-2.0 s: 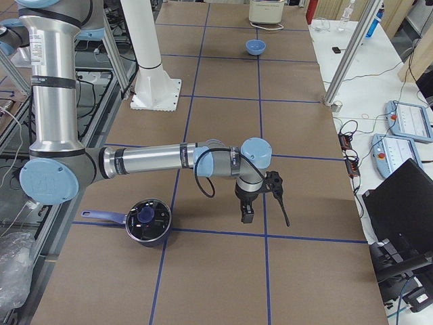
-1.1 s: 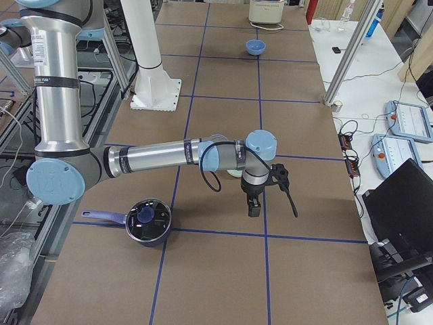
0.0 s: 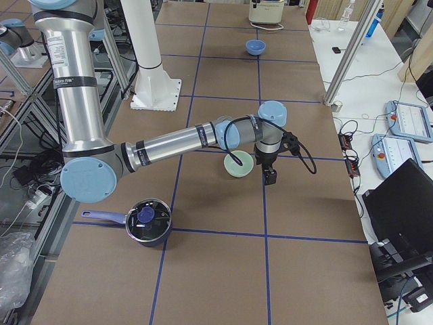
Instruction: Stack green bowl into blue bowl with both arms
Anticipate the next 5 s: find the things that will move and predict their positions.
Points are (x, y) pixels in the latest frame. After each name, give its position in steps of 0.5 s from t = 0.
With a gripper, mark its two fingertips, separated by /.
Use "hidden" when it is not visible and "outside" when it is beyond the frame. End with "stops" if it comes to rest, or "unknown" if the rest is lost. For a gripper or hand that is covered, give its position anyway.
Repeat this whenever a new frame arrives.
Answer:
blue bowl: (255, 47) (255, 47) (255, 47) (257, 47) (259, 47) (253, 62) (241, 84) (237, 90) (235, 94) stops
robot's left gripper: (259, 1)/(256, 6) (258, 25)/(255, 31) (259, 37)/(257, 43) (259, 41)/(258, 43) (260, 41)/(260, 41) (255, 52)/(255, 52) (241, 77)/(241, 77) (235, 85)/(235, 85) (237, 81)/(237, 85) (250, 46)/(251, 52) (260, 8)/(257, 14)
robot's right gripper: (258, 165)/(267, 183) (259, 161)/(266, 180) (259, 161)/(266, 180) (259, 161)/(266, 180) (259, 161)/(266, 180) (259, 161)/(266, 180) (258, 162)/(266, 180) (258, 162)/(266, 180) (258, 161)/(266, 180) (258, 159)/(265, 177) (254, 154)/(260, 172)

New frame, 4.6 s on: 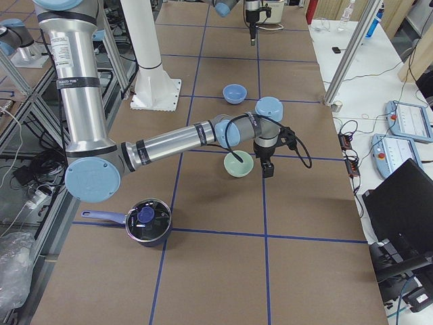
green bowl: (238, 164) (238, 164) (238, 164) (238, 163) (239, 162) (240, 154) (246, 120) (250, 91) (241, 89) (235, 88) (235, 90)
robot's left gripper: (253, 40)/(253, 46) (260, 3)/(256, 9) outside outside outside outside outside stops
robot's right gripper: (258, 158)/(265, 176) (252, 154)/(259, 171) (246, 157)/(252, 173) (242, 165)/(248, 179) (242, 173)/(243, 175) (244, 164)/(245, 165) (253, 131)/(253, 132) (247, 96)/(247, 97) (236, 90)/(236, 91) (235, 95)/(235, 96) (235, 97)/(235, 98)

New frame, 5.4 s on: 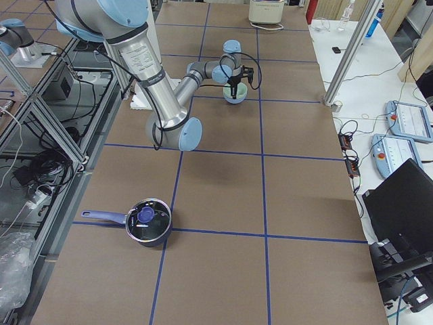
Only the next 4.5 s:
robot's right gripper: (235, 98)/(234, 98) (235, 97)/(234, 98) (243, 88)/(242, 98) (267, 102)/(268, 116) (275, 145)/(280, 162) (257, 192)/(261, 214) (241, 204)/(240, 228) (238, 205)/(238, 229) stops

